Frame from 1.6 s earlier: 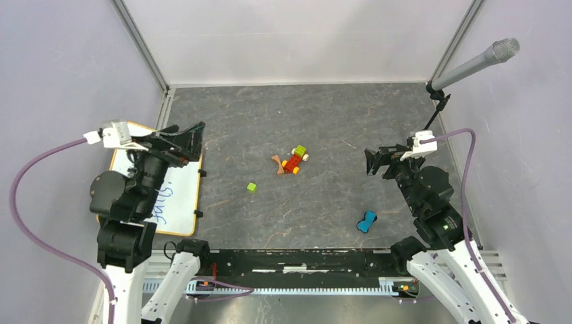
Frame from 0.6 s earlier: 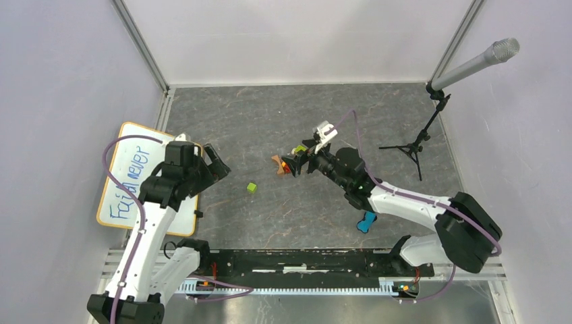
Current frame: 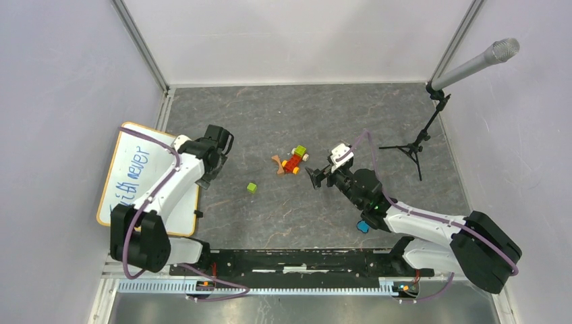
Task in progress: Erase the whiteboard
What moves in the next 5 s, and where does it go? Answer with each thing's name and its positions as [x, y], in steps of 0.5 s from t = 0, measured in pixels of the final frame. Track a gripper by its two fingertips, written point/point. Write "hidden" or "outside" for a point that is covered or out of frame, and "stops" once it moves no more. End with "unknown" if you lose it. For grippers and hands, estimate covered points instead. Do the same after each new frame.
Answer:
yellow-framed whiteboard: [153, 180] [153, 180] [153, 180] [153, 180] [156, 177] [179, 166] [209, 157] [217, 156] stops
robot's left gripper: [204, 182]/[215, 165] [205, 179]/[212, 165] [201, 179]/[206, 168] [203, 176]/[205, 172] [205, 175]/[206, 173] [231, 174]/[233, 173] [262, 171]/[264, 169] [265, 169]/[282, 152] [233, 135]/[259, 130] [206, 141]/[235, 145] [200, 142]/[229, 146]
robot's right gripper: [306, 167]/[327, 151] [307, 168]/[328, 151] [307, 169]/[328, 151] [307, 168]/[328, 151] [307, 169]/[328, 152] [308, 169]/[328, 152] [310, 168]/[331, 151] [317, 166]/[340, 151] [330, 162]/[356, 163] [354, 196]/[378, 205] [358, 211]/[378, 221]

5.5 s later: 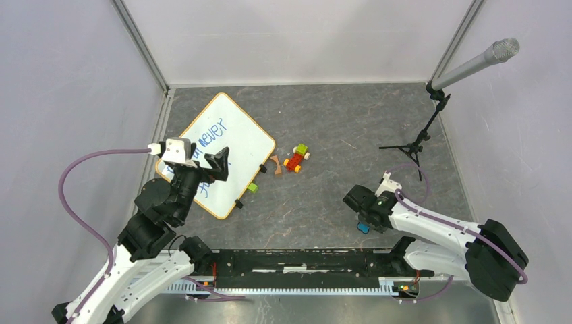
blue eraser: [366, 222] [366, 222] hidden hidden [227, 147] [214, 152] [211, 153] [211, 155] [218, 153] stops
robot's left gripper: [198, 142]/[228, 146] [199, 142]/[228, 146] [196, 143]/[226, 145] [196, 136]/[227, 136] [175, 103]/[200, 92] [183, 113]/[203, 104] [190, 119]/[205, 111] [193, 120]/[206, 114] stops
robot's right gripper: [363, 218]/[376, 224] [361, 219]/[369, 222] [338, 202]/[345, 201] [274, 167]/[279, 164] [225, 152]/[230, 147] [213, 158]/[217, 152] [211, 161]/[217, 151] [217, 161]/[221, 154] [218, 159]/[221, 154] [231, 155]/[235, 151] [212, 171]/[215, 167]

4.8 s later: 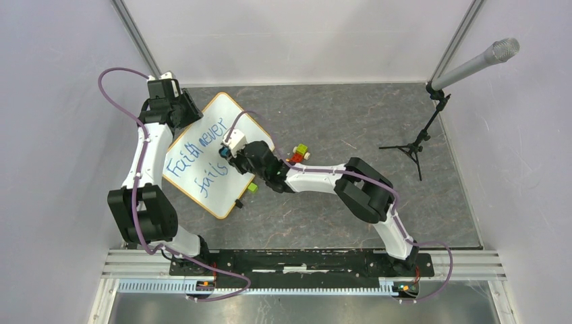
blue eraser: [225, 152] [217, 159] [225, 154] [207, 160] [209, 156] [222, 151] hidden [210, 163] hidden hidden [226, 158]
robot's right gripper: [228, 158]/[231, 155] [210, 173]/[213, 169] [231, 156]/[235, 153] [204, 166]/[207, 162] [207, 163]/[210, 160] [229, 154]/[232, 151] [196, 186]/[198, 181] [208, 172]/[211, 168] [223, 163]/[226, 160] [201, 191]/[203, 187] [230, 163]/[234, 160]

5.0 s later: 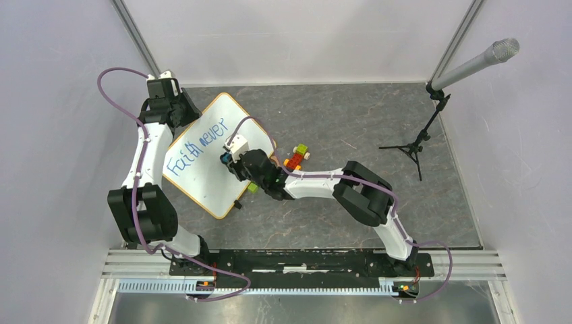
blue eraser: [226, 158] hidden hidden hidden hidden hidden hidden hidden hidden [219, 118] [218, 122]
robot's right gripper: [231, 163]/[234, 160] [212, 172]/[214, 168] [193, 177]/[195, 173] [202, 198]/[202, 193] [219, 192]/[219, 187] [208, 162]/[209, 158] [191, 182]/[191, 178] [201, 185]/[202, 180] [231, 148]/[233, 144] [223, 124]/[226, 120] [218, 130]/[226, 119]

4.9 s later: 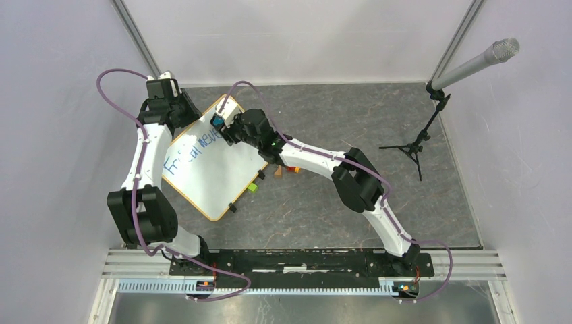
blue eraser: [218, 122] [217, 120] [216, 120] [218, 121] [218, 120] [218, 118] [220, 118] [209, 128] [212, 127] [209, 134] [199, 147]
robot's right gripper: [217, 130]/[226, 119] [218, 125]/[223, 118] [217, 124]/[222, 118] [220, 127]/[227, 118] [218, 126]/[226, 116] [219, 122]/[223, 116] [221, 122]/[225, 118] [197, 148]/[200, 142] [221, 126]/[225, 122] [220, 129]/[225, 124] [203, 150]/[207, 145]

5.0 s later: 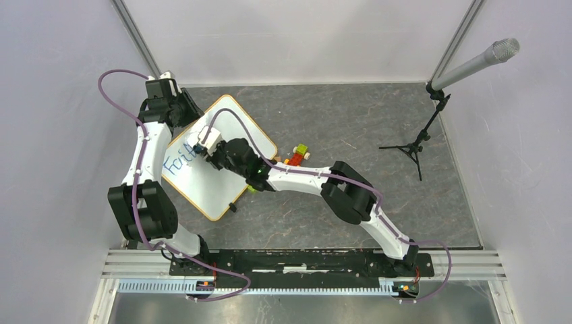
blue eraser: [198, 149] [219, 126] [212, 118] [191, 156] [213, 134] [196, 152] [182, 164] [199, 143] [197, 144] [202, 149] hidden
robot's left gripper: [198, 117]/[204, 113] [198, 116]/[204, 112] [198, 116]/[204, 113] [198, 116]/[204, 113] [199, 116]/[204, 113] [199, 116]/[204, 113] [199, 116]/[204, 113] [199, 116]/[204, 113] [191, 120]/[207, 111] [178, 134]/[197, 123] [196, 158]/[214, 150]
robot's right gripper: [202, 151]/[206, 145] [234, 121]/[239, 117] [211, 122]/[215, 117] [194, 156]/[197, 150] [217, 135]/[220, 131] [204, 136]/[208, 131] [186, 162]/[189, 155] [202, 137]/[206, 132] [191, 151]/[196, 141] [226, 152]/[238, 136] [265, 176]/[276, 162]

